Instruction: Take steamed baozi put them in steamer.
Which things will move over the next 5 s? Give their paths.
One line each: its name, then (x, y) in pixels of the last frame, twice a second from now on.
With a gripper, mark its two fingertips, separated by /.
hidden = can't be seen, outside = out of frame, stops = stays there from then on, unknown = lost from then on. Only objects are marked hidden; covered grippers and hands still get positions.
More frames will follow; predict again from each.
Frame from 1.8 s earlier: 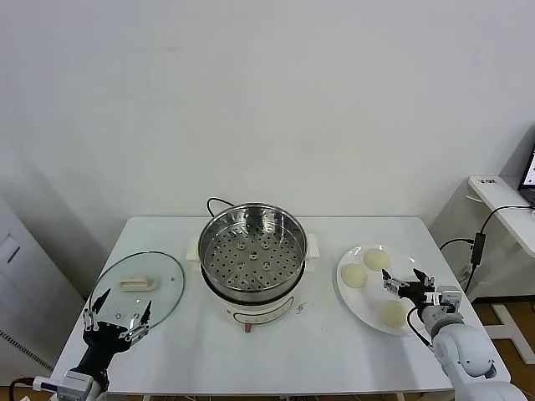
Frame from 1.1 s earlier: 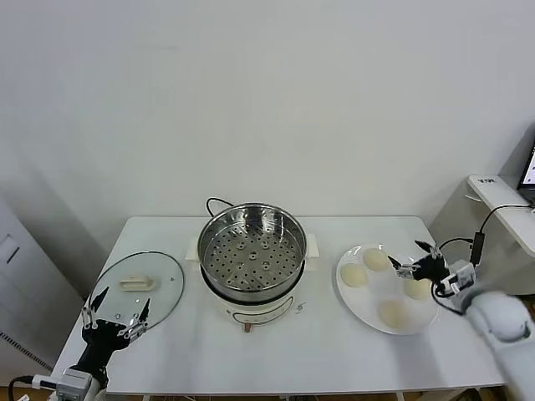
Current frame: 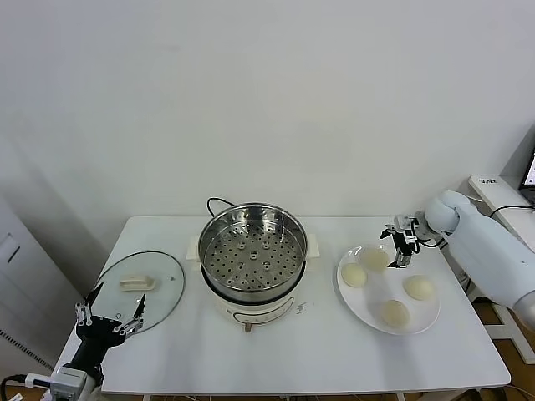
white baozi: (376, 259) (376, 259) (376, 259) (337, 240) (297, 221) (273, 222) (257, 235) stops
robot's left gripper: (104, 284)/(144, 294) (104, 284)/(144, 294) (100, 284)/(141, 294) (95, 281)/(137, 291) (91, 277)/(134, 287) (88, 278)/(132, 288) (85, 277)/(130, 287) (85, 278)/(129, 288) (88, 277)/(132, 287) (91, 281)/(135, 291) (87, 284)/(132, 293)
robot's right gripper: (381, 240)/(386, 266) (378, 245)/(382, 270) (379, 250)/(381, 264) (353, 209)/(358, 222) (284, 203)/(296, 213) (251, 225)/(265, 230) (244, 234)/(262, 238) (241, 207)/(269, 223) (325, 202)/(338, 228) (352, 248)/(361, 275) (354, 262)/(361, 288)

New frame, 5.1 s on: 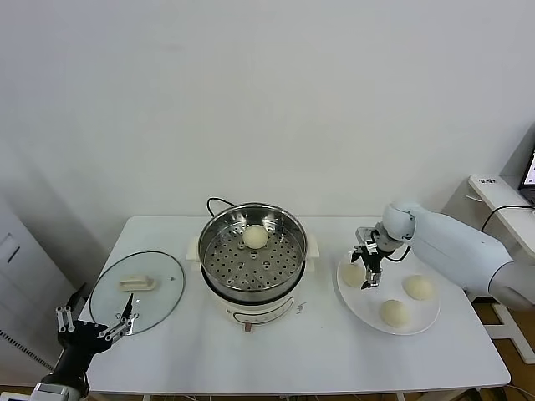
white baozi: (354, 275) (349, 257) (331, 234) (280, 230) (237, 251) (231, 254) (227, 256) stops
robot's left gripper: (87, 284)/(132, 293) (86, 283)/(131, 293) (86, 283)/(131, 292) (84, 283)/(130, 293) (81, 288)/(127, 297) (85, 287)/(130, 297) (91, 285)/(136, 295) (98, 282)/(142, 293) (100, 286)/(143, 297) stops
robot's right gripper: (354, 263)/(360, 287) (354, 260)/(356, 271) (330, 210)/(333, 222) (265, 233)/(268, 247) (235, 249)/(234, 264) (234, 244)/(231, 267) (282, 201)/(283, 230) (370, 232)/(380, 261) (392, 284)/(405, 313) (388, 298)/(401, 325) (388, 297)/(394, 310)

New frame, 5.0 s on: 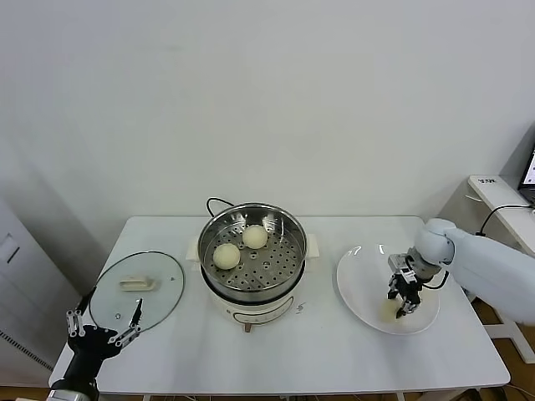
white baozi: (393, 309) (341, 250) (289, 233) (265, 264) (261, 277) stops
white baozi: (419, 287) (419, 287) (419, 287) (419, 287) (419, 287) (419, 287) (419, 287) (419, 287) (418, 287) (377, 260) (325, 228)
robot's right gripper: (388, 297)/(394, 310) (341, 218)/(347, 231) (268, 233)/(282, 241) (255, 276)/(271, 277) (244, 269)/(275, 270) (291, 205)/(315, 228) (387, 227)/(399, 254) (415, 266)/(425, 294) (414, 277)/(421, 298) (398, 255)/(402, 268) (325, 198)/(327, 211)

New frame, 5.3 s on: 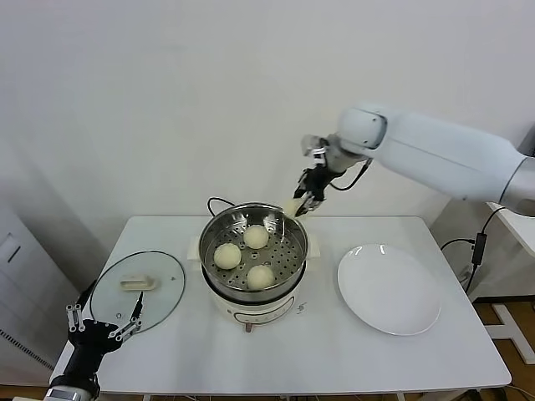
white baozi: (294, 208) (283, 239) (282, 252) stops
robot's left gripper: (98, 281)/(142, 292) (97, 281)/(142, 291) (97, 283)/(141, 293) (96, 281)/(140, 291) (101, 271)/(145, 282) (106, 267)/(149, 279) (104, 268)/(146, 280) (106, 275)/(135, 294) (123, 278)/(136, 298) (127, 267)/(135, 287) (128, 258)/(135, 276)
robot's right gripper: (291, 206)/(293, 219) (281, 236)/(282, 248) (280, 242)/(282, 263) (273, 216)/(271, 245) (295, 153)/(275, 172) (374, 193)/(347, 195) (407, 259)/(377, 260) (421, 292)/(388, 292) (432, 314)/(398, 313) (442, 329)/(407, 327) (443, 333)/(407, 331)

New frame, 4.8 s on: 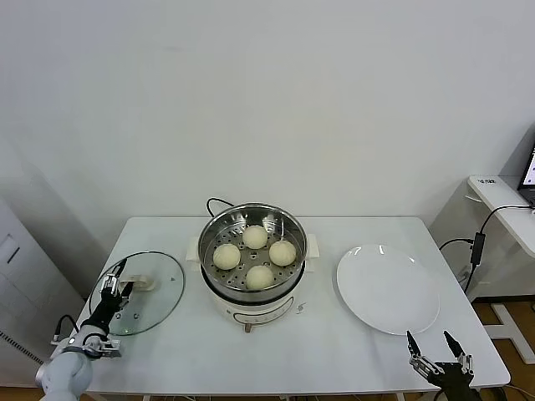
glass lid with white handle: (137, 292) (134, 292) (122, 284) (133, 262) (185, 248) (236, 244) (252, 246) stops
robot's left gripper: (127, 261)/(134, 280) (130, 259)/(135, 270) (123, 261)/(124, 263) (108, 229)/(109, 230) (179, 218)/(179, 220) (227, 213)/(228, 215) (246, 216)/(246, 218) (248, 216)/(248, 217) (250, 216)/(250, 218) (245, 212)/(250, 229) (212, 208)/(231, 235)
robot's right gripper: (443, 333)/(408, 331) (442, 334)/(407, 332) (438, 328)/(403, 327) (431, 318)/(397, 318) (439, 328)/(404, 327) (441, 334)/(406, 333) (440, 337)/(405, 335) (435, 336)/(400, 335) (433, 336)/(398, 335) (428, 332)/(394, 332) (420, 304)/(386, 305)

